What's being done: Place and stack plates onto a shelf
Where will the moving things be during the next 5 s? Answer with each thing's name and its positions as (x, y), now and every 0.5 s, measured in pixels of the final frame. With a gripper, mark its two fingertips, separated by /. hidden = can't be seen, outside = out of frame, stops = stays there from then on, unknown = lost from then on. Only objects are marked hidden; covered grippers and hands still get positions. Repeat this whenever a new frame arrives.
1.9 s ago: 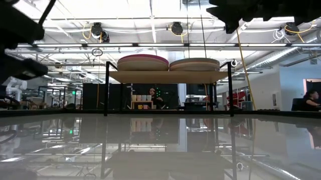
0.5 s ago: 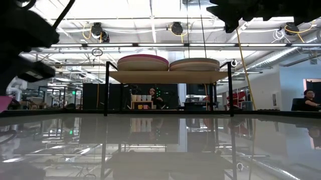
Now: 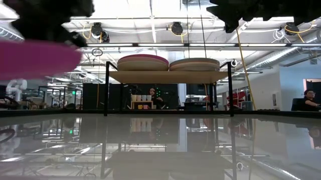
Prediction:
pink plate: (29, 60) (97, 18) (143, 28) (145, 47) (143, 56) stops
robot's left gripper: (53, 69)/(52, 69) (114, 19)/(114, 19) (128, 29)/(128, 29) (128, 49)/(128, 49) (126, 57)/(127, 56) (126, 56)/(127, 56) (127, 56)/(128, 56) (129, 54)/(130, 53) (127, 40)/(131, 36) outside outside
robot's right gripper: (210, 1)/(206, 9) (210, 1)/(206, 9) (210, 1)/(206, 9) (207, 7)/(204, 13) (207, 7)/(204, 13) (207, 7)/(204, 13) (207, 7)/(204, 13) (207, 7)/(204, 13) (207, 8)/(204, 14) outside/(227, 4) outside/(244, 5)

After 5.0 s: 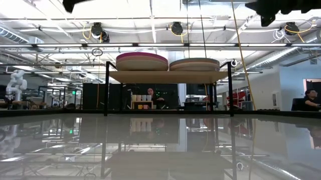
robot's left gripper: outside (91, 20)/(87, 10) (87, 36)/(82, 28) (88, 48)/(85, 40) (89, 49)/(85, 42) (88, 45)/(85, 36) (88, 44)/(84, 36) (88, 55)/(85, 49) (88, 58)/(85, 51) stops
robot's right gripper: outside/(244, 5) (252, 20)/(246, 26) (257, 27)/(251, 32) (253, 42)/(249, 46) (252, 46)/(247, 49) (251, 40)/(247, 44) (252, 34)/(248, 39) (253, 41)/(248, 45) (254, 34)/(249, 39) (261, 33)/(256, 37) (257, 33)/(255, 34)

